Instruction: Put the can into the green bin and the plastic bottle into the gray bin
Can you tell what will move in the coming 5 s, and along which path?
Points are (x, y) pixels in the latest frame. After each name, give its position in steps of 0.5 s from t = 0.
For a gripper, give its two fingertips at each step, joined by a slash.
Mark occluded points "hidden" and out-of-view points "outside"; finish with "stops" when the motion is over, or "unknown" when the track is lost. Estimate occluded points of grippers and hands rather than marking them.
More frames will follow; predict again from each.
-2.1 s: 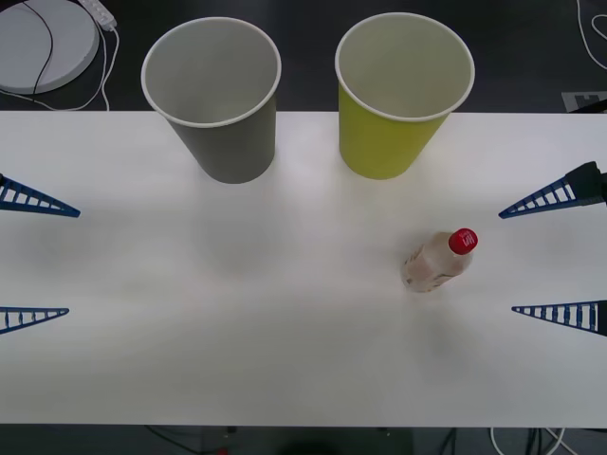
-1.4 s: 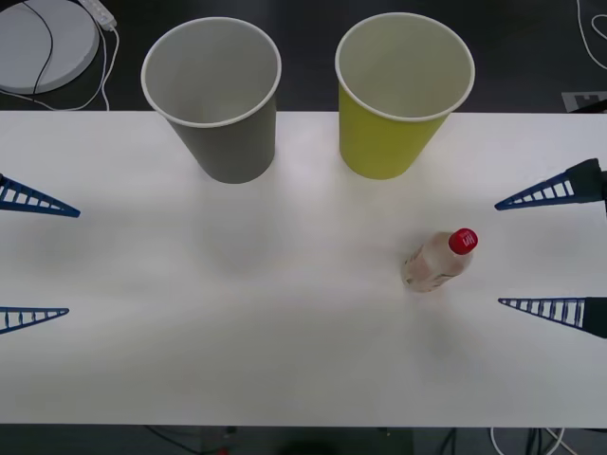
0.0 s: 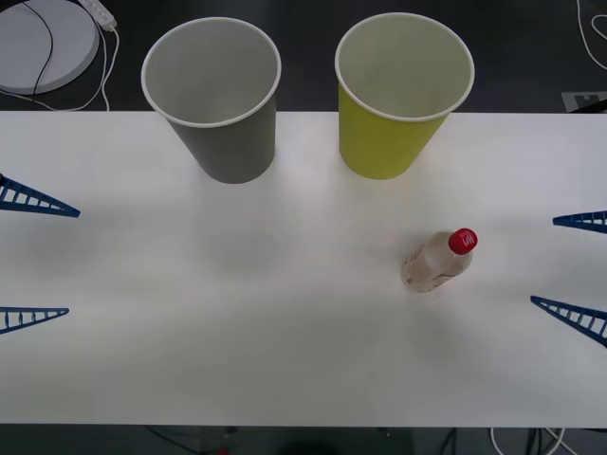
robot's right gripper: (535, 297)/(554, 224) (555, 308)/(582, 242) (548, 323)/(577, 262) (518, 318)/(550, 264) (482, 313)/(514, 261) (459, 303)/(491, 251) (440, 296)/(473, 244) (425, 288)/(457, 237) (411, 281)/(443, 231) (412, 267)/(430, 239) (420, 258)/(428, 246)

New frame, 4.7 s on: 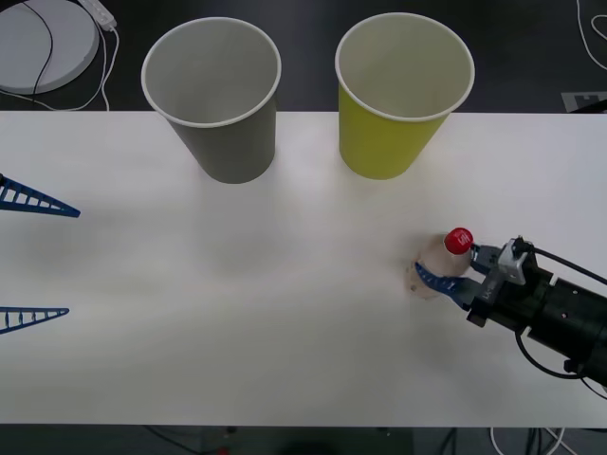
plastic bottle with red cap: (439, 265) (454, 267) (469, 269) (473, 264) (474, 258) (475, 253) (479, 237) (495, 194) (505, 151) (501, 105) (468, 67)
robot's right gripper: (417, 260)/(426, 247) (427, 257)/(435, 244) (445, 264)/(453, 251) (448, 262)/(457, 248) (444, 252)/(454, 237) (442, 248)/(452, 232) (440, 236)/(450, 220) (458, 198)/(466, 180) (465, 158)/(473, 139) (459, 119)/(466, 100) (426, 82)/(433, 65)

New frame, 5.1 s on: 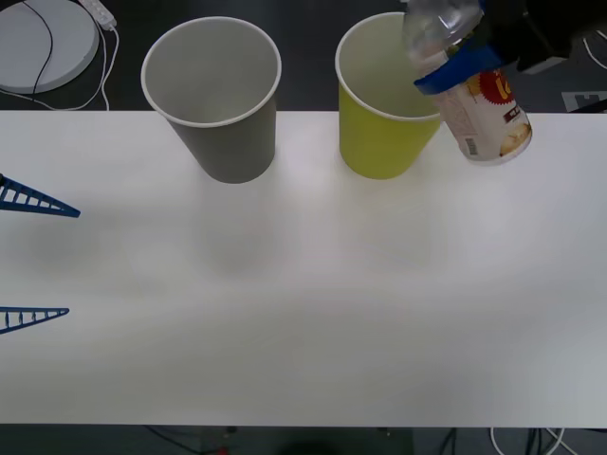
plastic bottle with red cap: (463, 62) (430, 29) (388, 10) (347, 1) (315, 0) (276, 0) (243, 0) (212, 2) (207, 10) (217, 59) (236, 129)
robot's right gripper: (420, 77)/(428, 60) (386, 39)/(395, 25) (351, 16)/(362, 3) (312, 4)/outside outside outside outside outside outside outside outside

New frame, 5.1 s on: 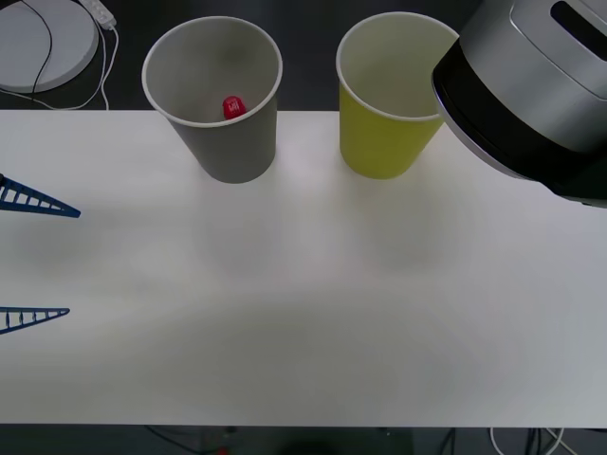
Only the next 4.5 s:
plastic bottle with red cap: (236, 130) (229, 109) (229, 127) (229, 126) (229, 124) (229, 122) (229, 120) stops
robot's right gripper: outside outside outside outside (337, 20)/outside (377, 85)/(404, 23) (420, 151)/(432, 81) (487, 225)/(481, 140) (546, 279)/(524, 186) (563, 315)/(535, 218)

